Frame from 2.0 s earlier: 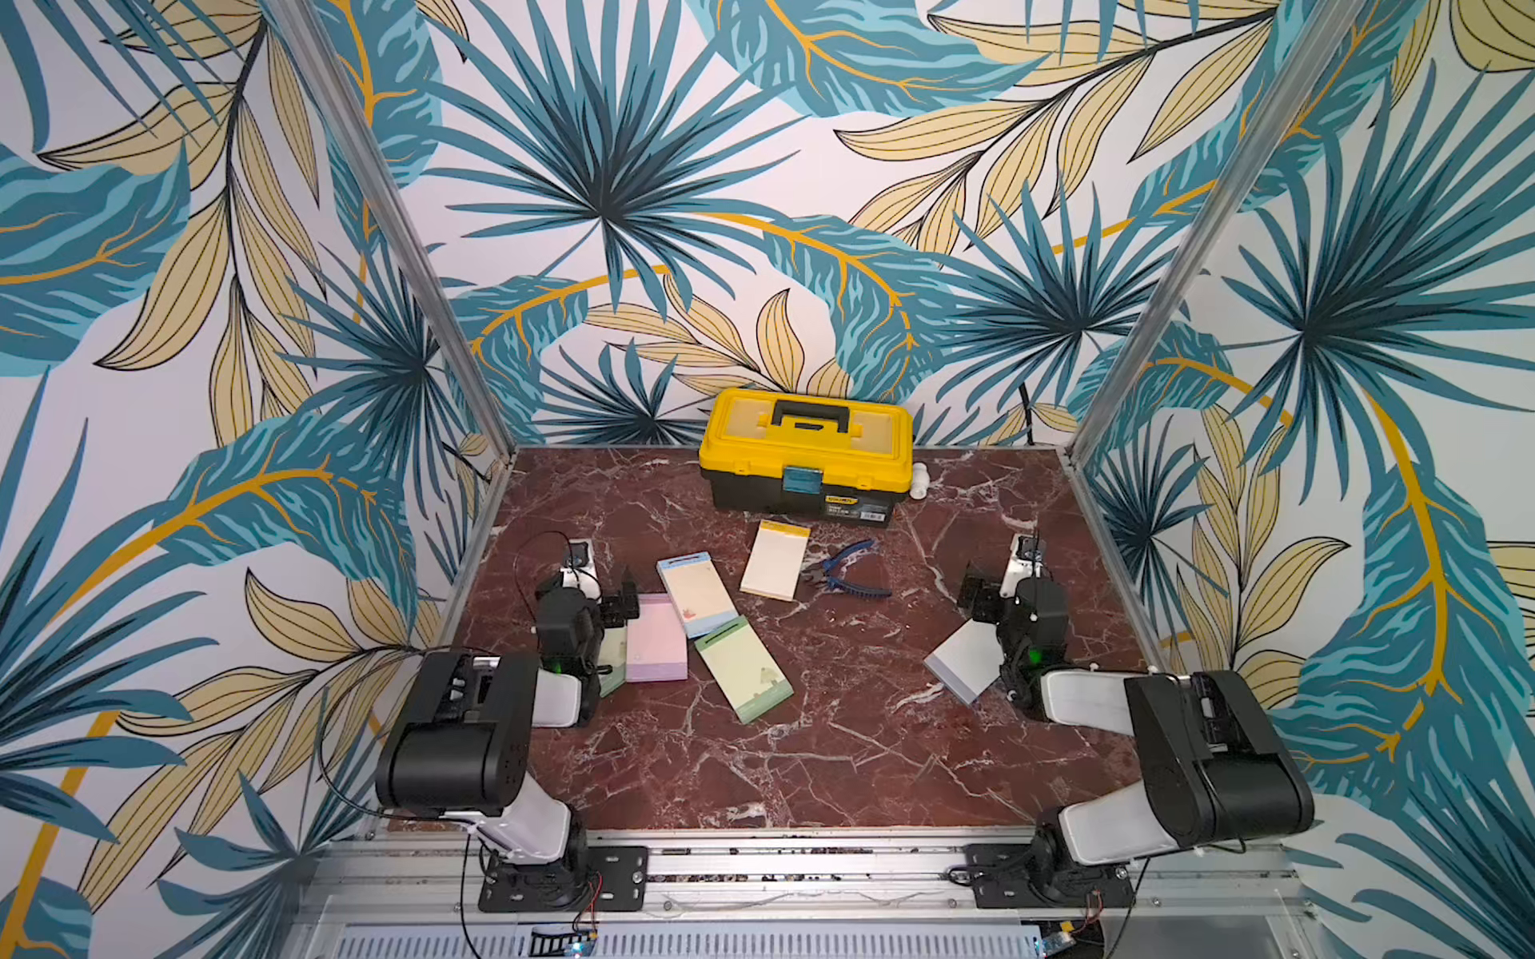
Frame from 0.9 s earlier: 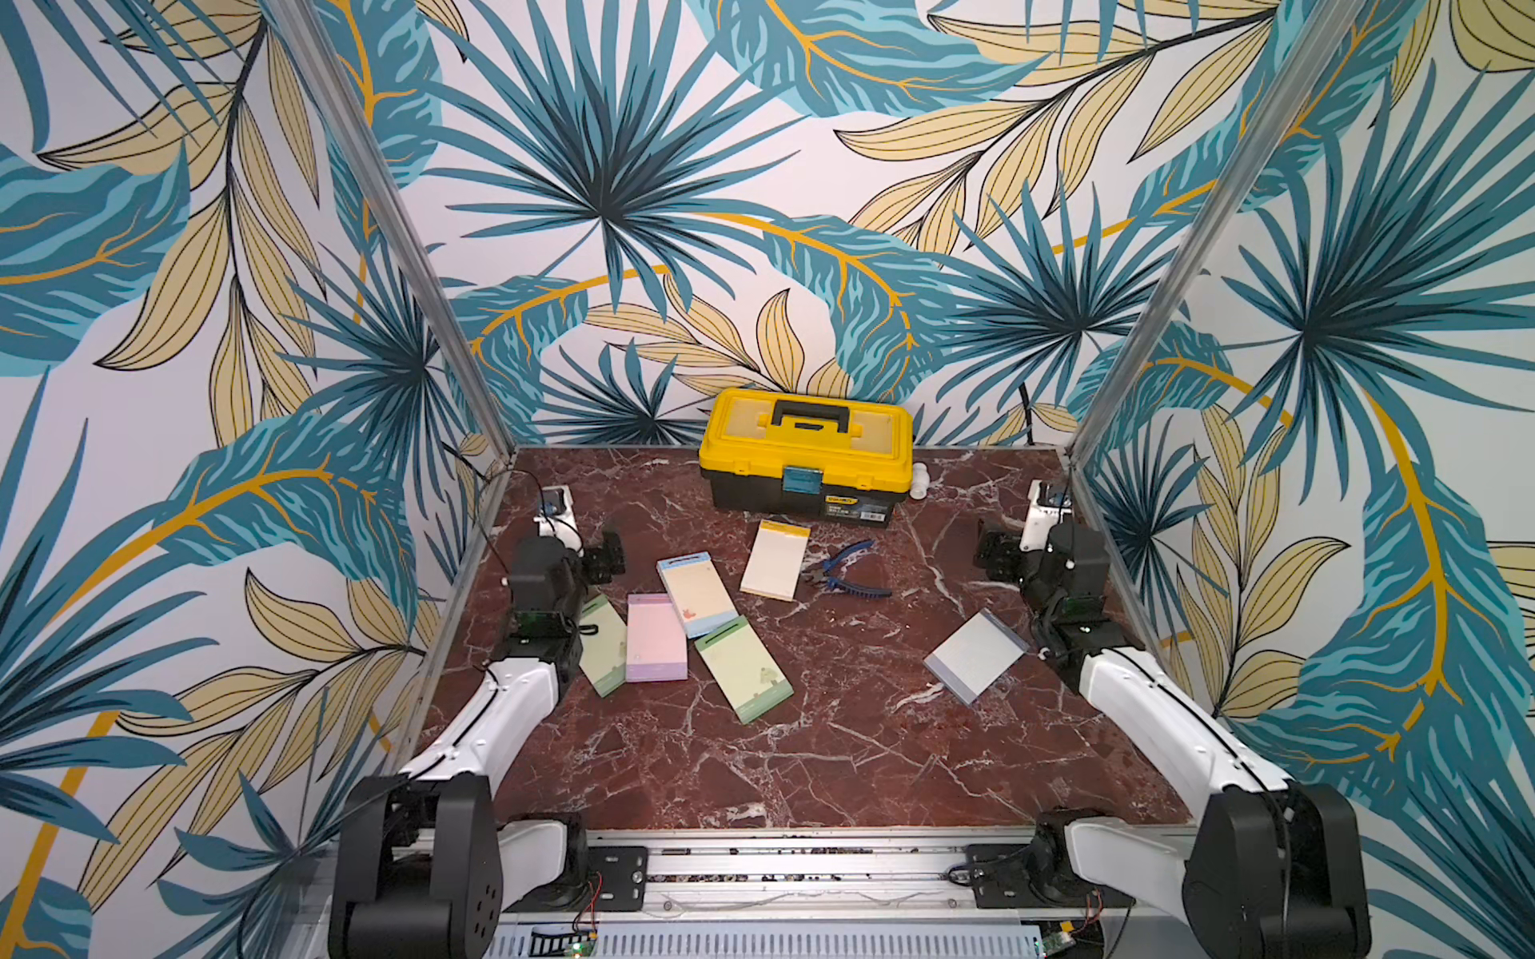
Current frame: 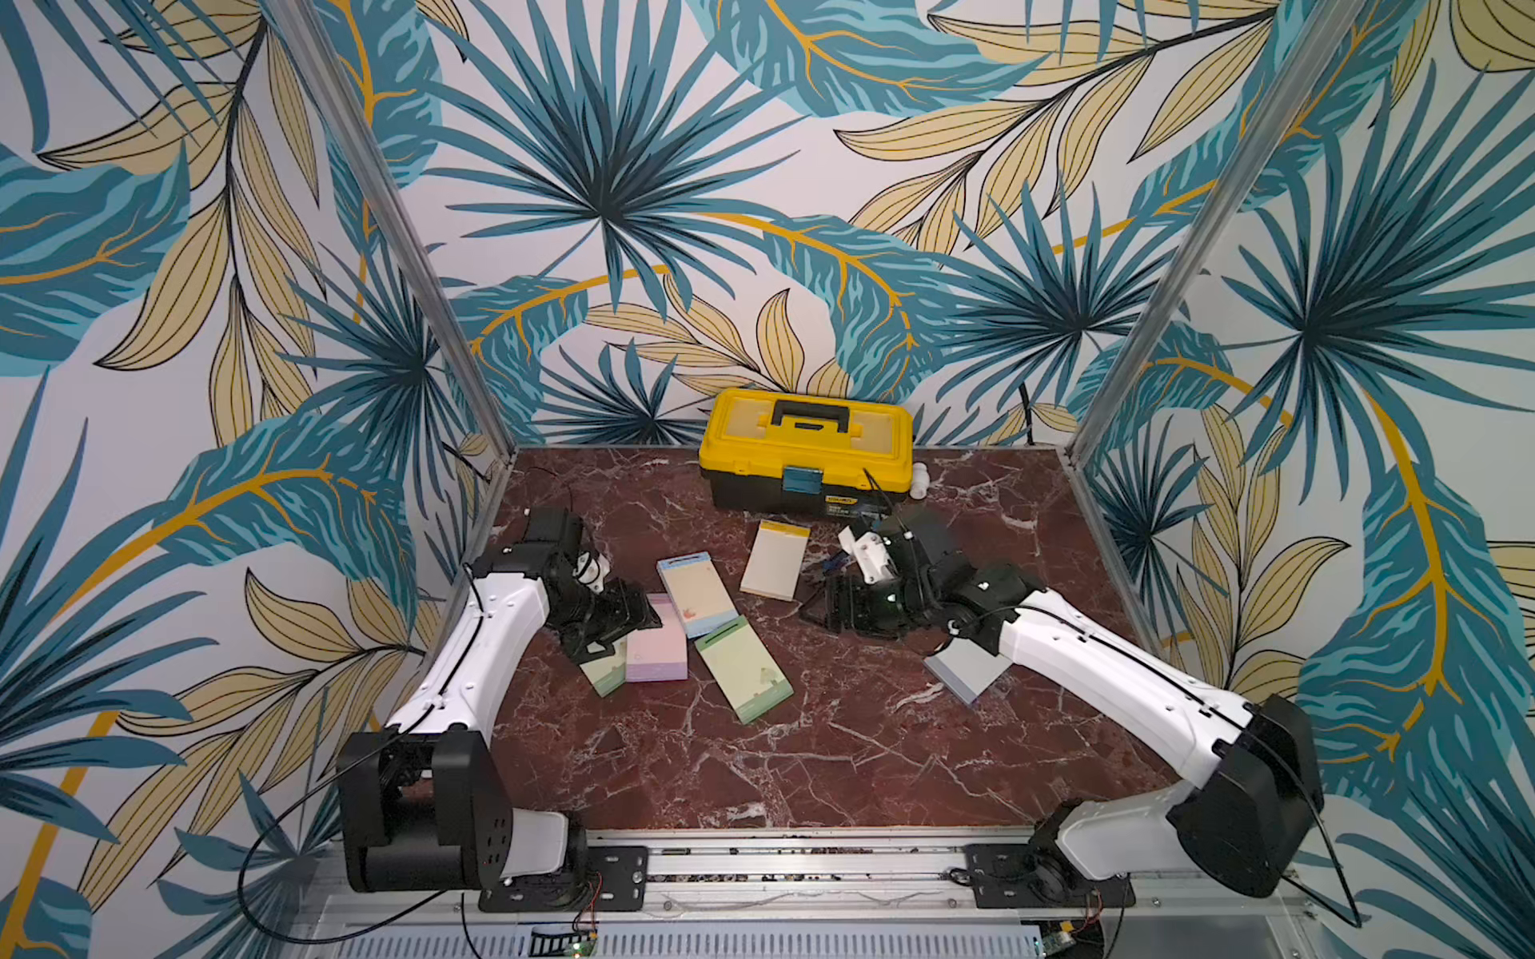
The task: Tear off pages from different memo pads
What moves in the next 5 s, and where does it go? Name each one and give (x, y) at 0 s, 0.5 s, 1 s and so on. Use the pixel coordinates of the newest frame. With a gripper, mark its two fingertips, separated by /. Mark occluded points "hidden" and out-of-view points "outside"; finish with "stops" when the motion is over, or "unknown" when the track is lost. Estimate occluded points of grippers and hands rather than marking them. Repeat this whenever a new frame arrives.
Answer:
pink memo pad: (655, 638) (655, 638) (655, 638) (654, 636) (653, 635) (652, 633) (649, 629) (646, 624) (650, 601) (687, 578) (746, 558)
left gripper: (660, 623)/(643, 602) (650, 631)/(636, 607) (662, 643)/(643, 616) (666, 644)/(647, 619) (670, 646)/(651, 623) (674, 647)/(655, 626) (672, 648)/(652, 627) (670, 650)/(648, 628) (668, 632)/(643, 607) (700, 613)/(675, 588) (755, 596)/(732, 574)
right gripper: (801, 616)/(811, 592) (700, 614)/(715, 592) (679, 623)/(696, 602) (675, 631)/(683, 611) (671, 638)/(670, 619) (667, 645)/(657, 628) (666, 647)/(657, 633) (665, 649)/(657, 637) (696, 634)/(700, 619) (739, 608)/(749, 592) (782, 579)/(795, 564)

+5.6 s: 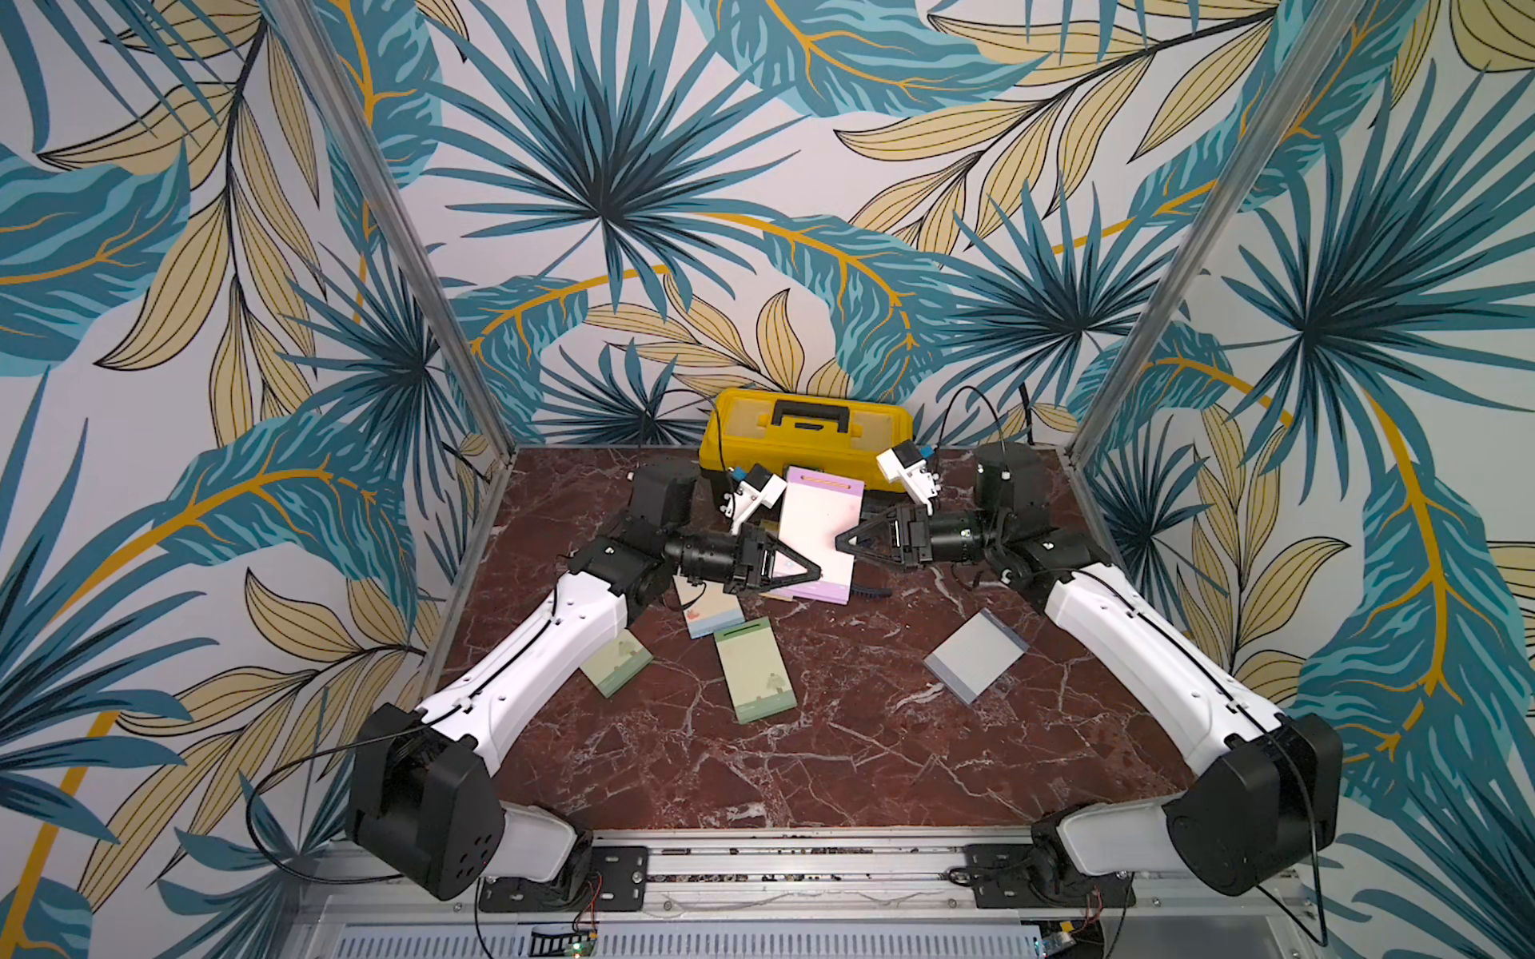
pink memo pad: (815, 535) (823, 536) (831, 537) (831, 542) (823, 555) (805, 591) (802, 629) (805, 632) (769, 631) (770, 644) (782, 648)
left gripper: (820, 575)/(801, 556) (820, 568)/(804, 552) (820, 560)/(808, 548) (818, 564)/(806, 552) (810, 577)/(798, 564) (796, 611)/(785, 595) (799, 643)/(788, 624) (807, 647)/(793, 627) (764, 645)/(752, 628) (757, 655)/(743, 634) (768, 649)/(756, 629)
right gripper: (835, 544)/(849, 530) (842, 545)/(854, 532) (850, 546)/(860, 534) (850, 553)/(861, 540) (852, 567)/(865, 553) (857, 595)/(873, 579) (841, 611)/(854, 592) (822, 619)/(836, 600) (781, 619)/(796, 598) (763, 620)/(777, 599) (776, 625)/(788, 602)

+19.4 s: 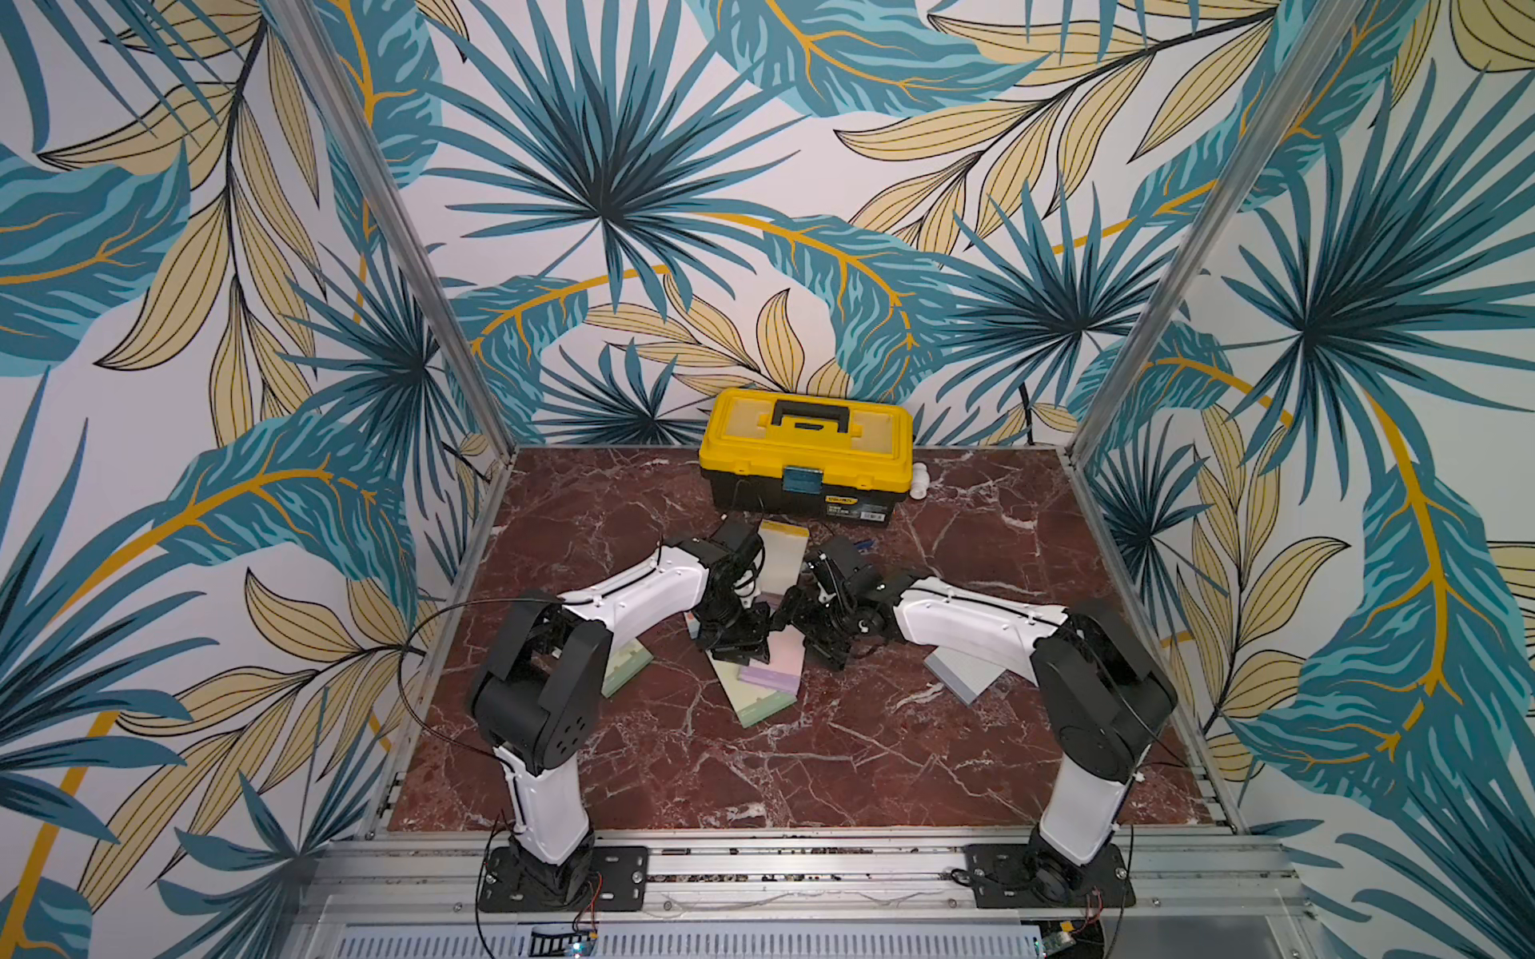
left gripper: (770, 662)/(779, 626) (770, 662)/(779, 626) (770, 662)/(779, 626) (769, 662)/(779, 626) (767, 662)/(777, 628) (767, 662)/(777, 628) (767, 662)/(777, 628) (767, 662)/(777, 628) (775, 640)/(772, 616) (741, 640)/(729, 619) (739, 645)/(727, 623)

